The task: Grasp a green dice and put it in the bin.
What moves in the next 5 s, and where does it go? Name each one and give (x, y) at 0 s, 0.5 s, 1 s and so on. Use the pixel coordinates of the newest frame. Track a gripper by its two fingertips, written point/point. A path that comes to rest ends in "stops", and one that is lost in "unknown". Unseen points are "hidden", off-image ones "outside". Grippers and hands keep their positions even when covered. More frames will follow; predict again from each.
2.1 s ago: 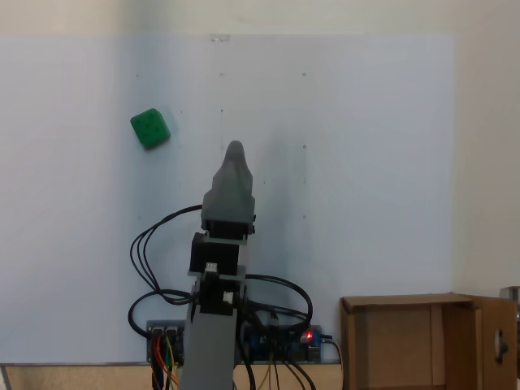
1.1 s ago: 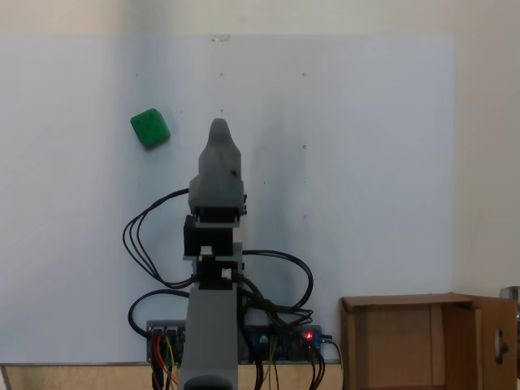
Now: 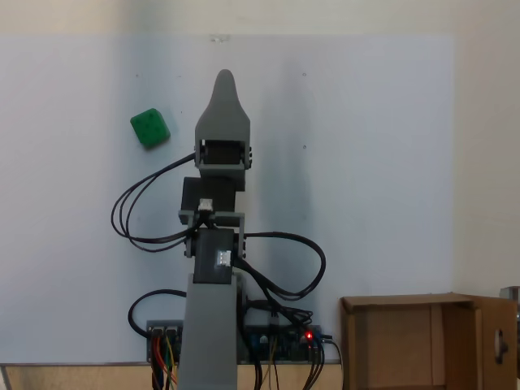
grey robot gripper: (225, 71)/(225, 78) (222, 63)/(222, 72) (219, 55)/(219, 65) (189, 80)/(190, 90) (162, 94)/(166, 106) (149, 98)/(157, 118) (142, 105)/(154, 134) (141, 100)/(155, 141) (136, 92)/(154, 142) (132, 87)/(153, 142) (133, 87)/(154, 144)

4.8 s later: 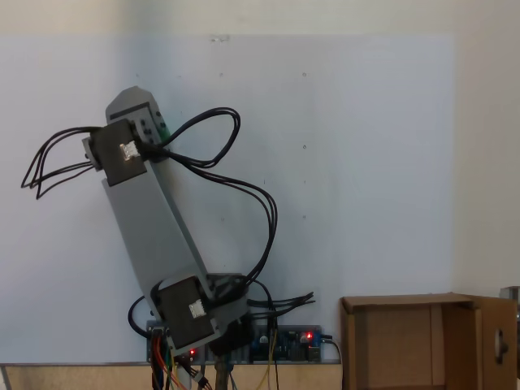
green dice: (150, 128) (150, 128) hidden hidden hidden hidden hidden hidden (220, 113) (355, 180) (436, 340)
grey robot gripper: (132, 88)/(154, 144) (133, 86)/(154, 144) (136, 91)/(155, 146) (139, 95)/(157, 147) (143, 99)/(158, 146) (147, 105)/(160, 145) (152, 111)/(162, 144) (173, 96)/(179, 129) (229, 89)/(227, 123) (381, 170)/(357, 195) (467, 353)/(426, 353)

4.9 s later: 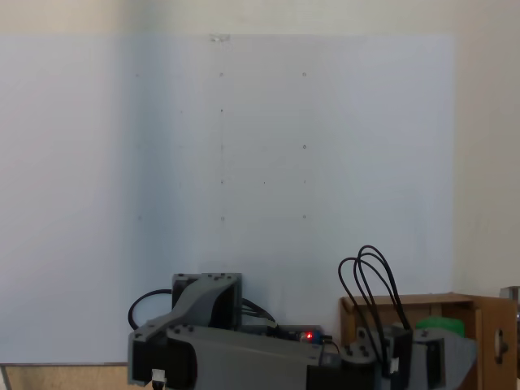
green dice: (440, 337) (420, 353) (413, 343) hidden hidden (391, 336) stops
grey robot gripper: (474, 349)/(431, 351) (439, 366)/(402, 359) (433, 358)/(392, 350) outside outside (395, 34)/(376, 58) (291, 0)/(286, 19) (288, 19)/(283, 38) (282, 40)/(275, 55) (262, 66)/(256, 71) (245, 83)/(254, 90)

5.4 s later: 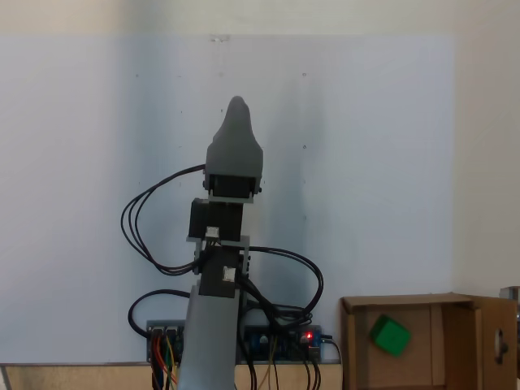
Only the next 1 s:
grey robot gripper: (237, 98)/(240, 103) (232, 101)/(230, 106) (233, 120)/(232, 126)

